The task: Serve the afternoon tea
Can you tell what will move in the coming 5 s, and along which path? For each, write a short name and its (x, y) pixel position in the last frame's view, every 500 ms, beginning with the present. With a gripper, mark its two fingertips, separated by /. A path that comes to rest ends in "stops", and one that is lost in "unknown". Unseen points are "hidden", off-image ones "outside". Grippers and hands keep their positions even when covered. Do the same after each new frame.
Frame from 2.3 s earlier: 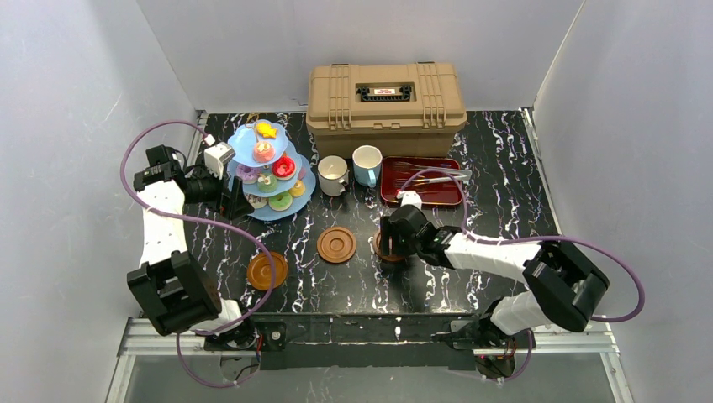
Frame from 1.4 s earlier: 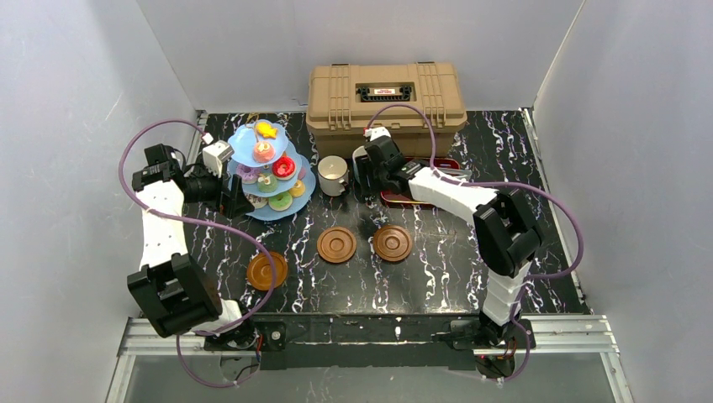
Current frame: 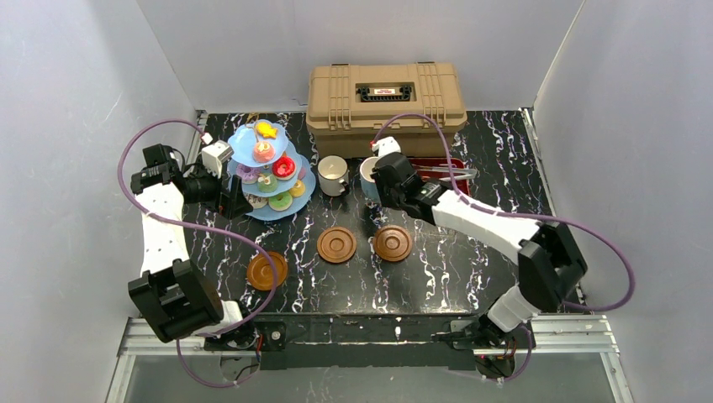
light blue mug: (373, 178) (340, 220) (336, 227) (332, 234) stops
grey mug with dark handle: (333, 176) (333, 176) (333, 176) (333, 176) (333, 176) (333, 176) (333, 176) (332, 176) (330, 175) (345, 185) (369, 193)
robot's right gripper: (381, 193)/(386, 191) (352, 234)/(356, 231) (344, 245)/(348, 243) (338, 249)/(349, 241) (324, 235)/(351, 216) (341, 169)/(367, 159) (344, 192)/(363, 182) (339, 191)/(353, 183) (340, 183)/(342, 182) (355, 193)/(357, 192) (381, 203)/(384, 202)

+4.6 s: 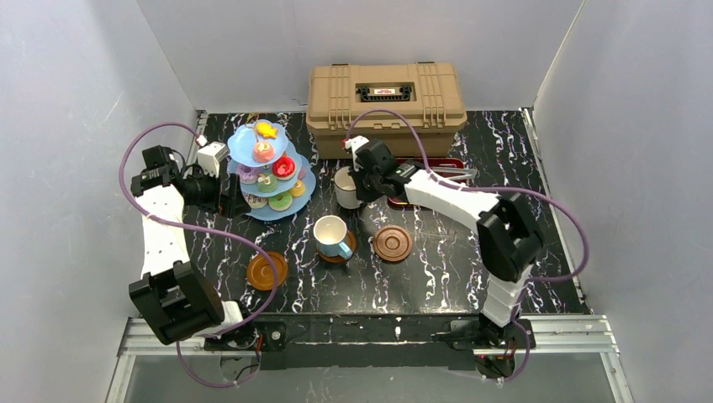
grey mug with dark handle: (349, 187) (374, 197) (396, 222) (394, 231) stops
robot's left gripper: (225, 199)/(249, 209) (225, 199)/(249, 209) (225, 199)/(250, 209) (225, 200)/(250, 209) (225, 201)/(250, 210) (225, 201)/(250, 210) (230, 209)/(255, 215) (234, 218)/(261, 222) (233, 208)/(259, 209) (248, 203)/(276, 205) (247, 205)/(276, 207)
robot's right gripper: (359, 195)/(362, 193) (387, 207)/(390, 206) (409, 233)/(412, 232) (405, 243)/(408, 242) (404, 246)/(407, 245) (391, 252)/(418, 241) (389, 218)/(420, 209) (474, 188)/(503, 202) (483, 196)/(512, 209) (479, 196)/(509, 206) (472, 198)/(501, 204)

